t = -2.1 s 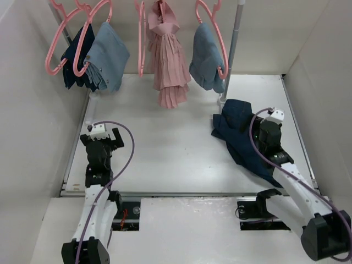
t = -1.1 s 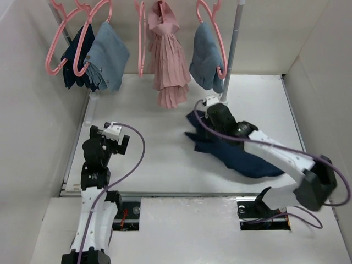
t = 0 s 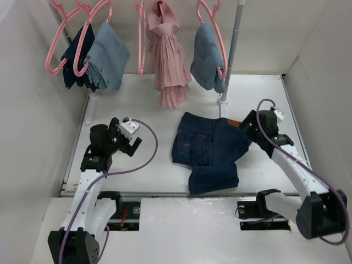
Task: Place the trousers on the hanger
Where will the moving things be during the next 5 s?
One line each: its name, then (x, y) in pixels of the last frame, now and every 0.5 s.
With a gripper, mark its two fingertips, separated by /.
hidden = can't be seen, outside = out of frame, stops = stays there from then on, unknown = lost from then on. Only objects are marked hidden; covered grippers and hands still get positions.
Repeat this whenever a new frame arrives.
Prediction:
dark blue denim trousers: (210, 150) (209, 151) (209, 152) (212, 157) (212, 144) (200, 136) (198, 161) (195, 162) (191, 160) (188, 159) (177, 121)
robot's left gripper: (123, 128)/(138, 141) (120, 131)/(137, 142) (115, 130)/(134, 139) (119, 131)/(136, 141) (132, 134)/(145, 148) (134, 128)/(147, 144) (163, 151)/(162, 172) (158, 167)/(158, 168) (157, 153)/(154, 170) (150, 160)/(150, 161) (121, 110)/(121, 111)
robot's right gripper: (239, 126)/(254, 137) (190, 132)/(208, 130) (174, 131)/(191, 129) (187, 143)/(187, 143) (203, 88)/(203, 88) (242, 83)/(242, 83) (247, 112)/(247, 112) (248, 114)/(248, 114) (241, 108)/(241, 108) (243, 108)/(243, 108) (248, 70)/(248, 70)

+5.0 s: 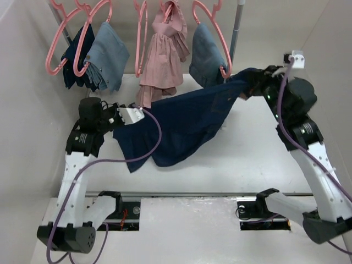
dark blue denim trousers: (177, 119) (186, 132) (182, 135) (179, 134) (180, 131) (181, 132) (177, 131) (177, 131) (178, 133) (182, 135) (190, 143)
robot's left gripper: (120, 110)/(121, 111) (129, 138)/(130, 156) (125, 130)/(131, 149) (121, 123)/(121, 124) (110, 137)/(127, 150) (100, 130)/(118, 136) (85, 126)/(103, 122) (88, 125)/(101, 120) (86, 132)/(88, 132) (78, 162)/(79, 162) (75, 162)/(76, 162)
robot's right gripper: (249, 70)/(249, 70) (257, 126)/(257, 126) (266, 127)/(266, 127) (257, 116)/(257, 116) (251, 110)/(251, 110) (258, 114)/(258, 114) (255, 118)/(255, 118) (254, 117)/(254, 117) (254, 104)/(254, 104) (266, 121)/(272, 139) (270, 127)/(277, 145)

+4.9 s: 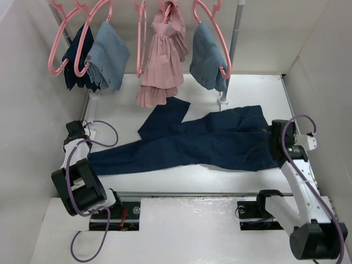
dark blue denim trousers: (190, 143) (190, 143) (188, 144) (187, 143) (185, 144) (186, 147) (185, 147) (186, 147) (182, 148) stops
robot's left gripper: (75, 162)/(77, 163) (71, 161)/(76, 163) (101, 126)/(117, 136) (136, 124)/(150, 133) (139, 133)/(140, 133) (128, 129)/(140, 136) (139, 119)/(149, 122) (113, 140)/(115, 141) (84, 134)/(103, 134) (88, 128)/(105, 125) (95, 131)/(96, 131)
robot's right gripper: (274, 129)/(278, 148) (261, 124)/(271, 138) (260, 115)/(272, 128) (247, 104)/(261, 113) (255, 112)/(255, 112) (252, 113)/(252, 113) (252, 109)/(252, 109) (252, 107)/(252, 107) (249, 109)/(249, 109) (250, 110)/(250, 110) (263, 106)/(263, 106)

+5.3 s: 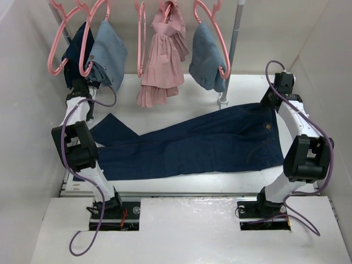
dark blue denim trousers: (184, 145) (184, 146) (184, 145) (186, 141) (188, 137) (186, 133) (185, 139) (185, 144) stops
robot's left gripper: (83, 121)/(84, 121) (81, 133)/(97, 134) (94, 136)/(97, 136) (90, 128)/(91, 128) (81, 121)/(83, 121) (80, 97)/(81, 97) (80, 111)/(81, 111) (86, 153)/(87, 153) (86, 150)/(87, 150) (87, 148)/(88, 148) (87, 145)/(88, 145)
robot's right gripper: (265, 102)/(265, 102) (265, 105)/(265, 105) (265, 104)/(265, 104) (266, 104)/(266, 104) (279, 101)/(279, 101) (275, 100)/(275, 100) (278, 109)/(278, 109) (280, 133)/(280, 148) (283, 127)/(286, 145) (267, 132)/(272, 148) (271, 135)/(271, 135)

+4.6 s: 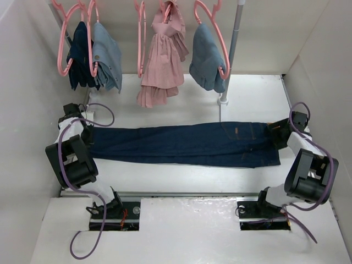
dark blue denim trousers: (186, 145) (185, 144) (185, 144) (186, 146) (186, 146) (186, 145) (189, 145) (209, 149) (205, 151) (196, 152) (187, 154)
robot's left gripper: (87, 147)/(89, 147) (84, 136)/(86, 136) (84, 129)/(85, 129) (85, 145)/(87, 145) (82, 146)/(90, 146) (84, 150)/(92, 150) (83, 150)/(93, 150) (104, 145)/(114, 146) (123, 145)/(131, 148) (132, 145)/(136, 147) (133, 146)/(138, 147)
robot's right gripper: (267, 130)/(271, 143) (276, 125)/(276, 125) (278, 125)/(278, 125) (276, 152)/(276, 152) (270, 155)/(271, 174) (271, 154)/(271, 156) (286, 141)/(287, 142) (257, 103)/(258, 103) (203, 130)/(203, 130) (179, 128)/(179, 128) (156, 153)/(156, 153)

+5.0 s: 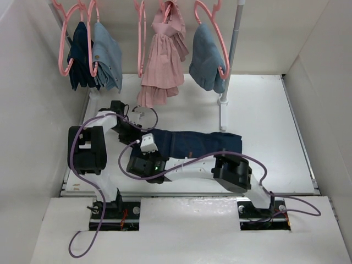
dark blue denim trousers: (187, 154) (186, 155) (186, 155) (186, 155) (186, 155) (179, 150) (171, 149) (165, 149) (177, 144) (184, 140) (185, 139)
robot's left gripper: (133, 146)/(138, 147) (117, 138)/(125, 140) (123, 133)/(136, 141) (138, 146)/(150, 154) (146, 149)/(147, 149) (134, 133)/(135, 133) (123, 132)/(124, 133) (116, 135)/(121, 138) (111, 133)/(121, 137) (112, 128)/(122, 131) (115, 129)/(118, 131)
robot's right gripper: (156, 153)/(156, 153) (130, 170)/(145, 157) (181, 155)/(199, 154) (223, 148)/(238, 158) (225, 147)/(240, 157) (225, 145)/(239, 153) (217, 141)/(231, 148) (206, 146)/(219, 151) (212, 148)/(212, 148) (220, 128)/(232, 133) (231, 126)/(247, 130)

